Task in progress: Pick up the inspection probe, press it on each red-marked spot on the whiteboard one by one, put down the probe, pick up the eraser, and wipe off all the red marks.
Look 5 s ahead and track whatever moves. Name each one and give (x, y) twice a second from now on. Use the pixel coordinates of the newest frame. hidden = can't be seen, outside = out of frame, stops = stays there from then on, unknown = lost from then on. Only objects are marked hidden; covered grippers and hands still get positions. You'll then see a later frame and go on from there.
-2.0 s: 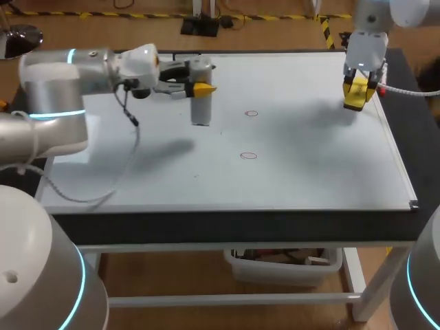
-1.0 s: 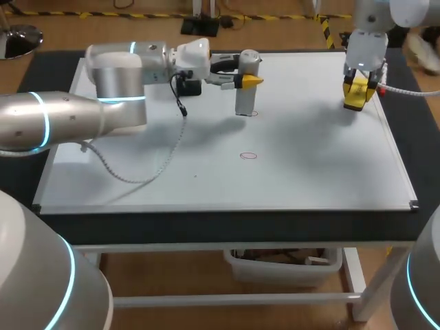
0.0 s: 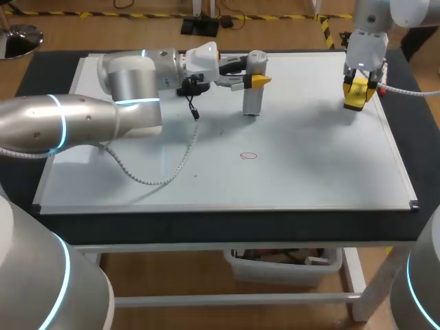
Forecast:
gray cylindrical inspection probe: (254, 83) (253, 85) (249, 83) (243, 78) (238, 74) (190, 71) (140, 80) (110, 90) stops
yellow whiteboard eraser: (357, 94) (357, 94) (357, 94) (357, 94) (357, 94) (357, 94) (357, 94) (357, 94) (323, 96) (289, 98) (256, 100)
robot's left gripper: (264, 68) (262, 71) (260, 73) (259, 74) (247, 61) (197, 57) (147, 65) (115, 73) stops
robot's right gripper: (358, 96) (358, 96) (358, 96) (358, 96) (358, 96) (358, 96) (358, 96) (358, 96) (323, 94) (285, 95) (256, 102)

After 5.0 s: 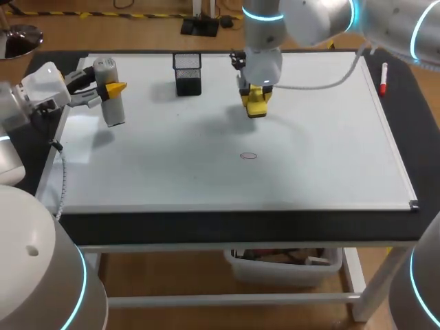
gray cylindrical inspection probe: (109, 91) (109, 91) (109, 91) (109, 91) (109, 91) (109, 91) (110, 92) (112, 92) (148, 111) (197, 126) (239, 130)
yellow whiteboard eraser: (256, 100) (245, 108) (247, 109) (260, 107) (280, 100) (312, 88) (334, 85) stops
robot's left gripper: (113, 75) (113, 75) (113, 75) (113, 75) (113, 75) (113, 75) (113, 75) (113, 75) (155, 97) (205, 113) (249, 117)
robot's right gripper: (256, 102) (246, 108) (248, 110) (261, 109) (274, 105) (316, 90) (337, 87) stops

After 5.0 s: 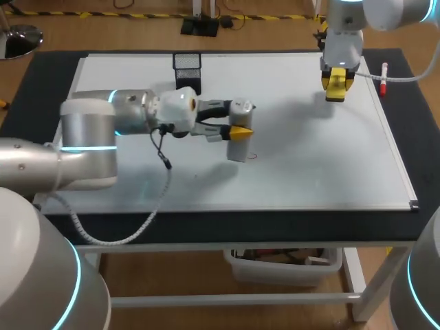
gray cylindrical inspection probe: (239, 130) (251, 128) (254, 129) (254, 127) (255, 126) (255, 126) (255, 126) (252, 118) (205, 108) (157, 108) (129, 111)
robot's left gripper: (249, 117) (263, 115) (264, 116) (262, 116) (263, 117) (263, 116) (263, 116) (258, 106) (210, 95) (159, 94) (130, 96)

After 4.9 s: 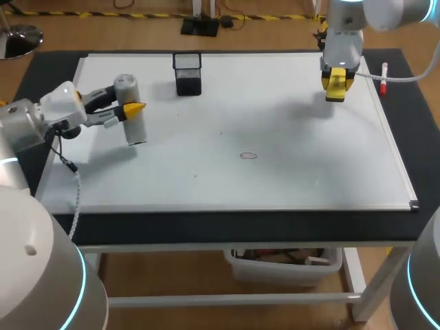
gray cylindrical inspection probe: (131, 110) (122, 114) stops
yellow whiteboard eraser: (337, 85) (318, 98) (291, 124) (281, 131) (270, 139) (246, 148) (240, 154) (250, 155) (261, 153) (270, 150) (275, 139)
robot's left gripper: (133, 95) (125, 99) stops
robot's right gripper: (337, 87) (317, 102) (293, 126) (280, 132) (274, 139) (248, 151) (238, 155) (247, 158) (266, 159) (270, 150) (277, 151)

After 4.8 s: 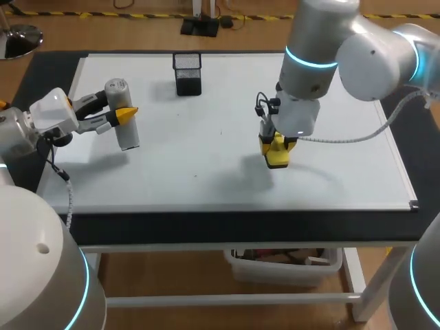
gray cylindrical inspection probe: (122, 114) (122, 114) (122, 114) (122, 114) (122, 114) (122, 114) (122, 114) (122, 114) (122, 114) (124, 108) (126, 91)
yellow whiteboard eraser: (276, 148) (275, 127) (275, 105) (271, 94) (266, 88) (262, 84) stops
robot's right gripper: (276, 151) (279, 141) (278, 108) (268, 90) (263, 84) (262, 85) (261, 86) (263, 83) (285, 67) (302, 48) (314, 38)

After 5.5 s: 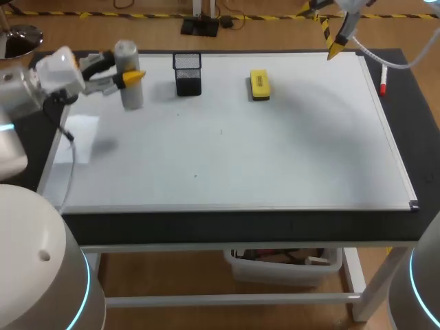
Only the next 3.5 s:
gray cylindrical inspection probe: (129, 75) (155, 38) (178, 26) (187, 28) (187, 34) (187, 41) (187, 48) (188, 54)
robot's left gripper: (133, 60) (161, 21) (185, 11) (193, 15) (191, 21) (192, 27) (193, 35) (192, 41)

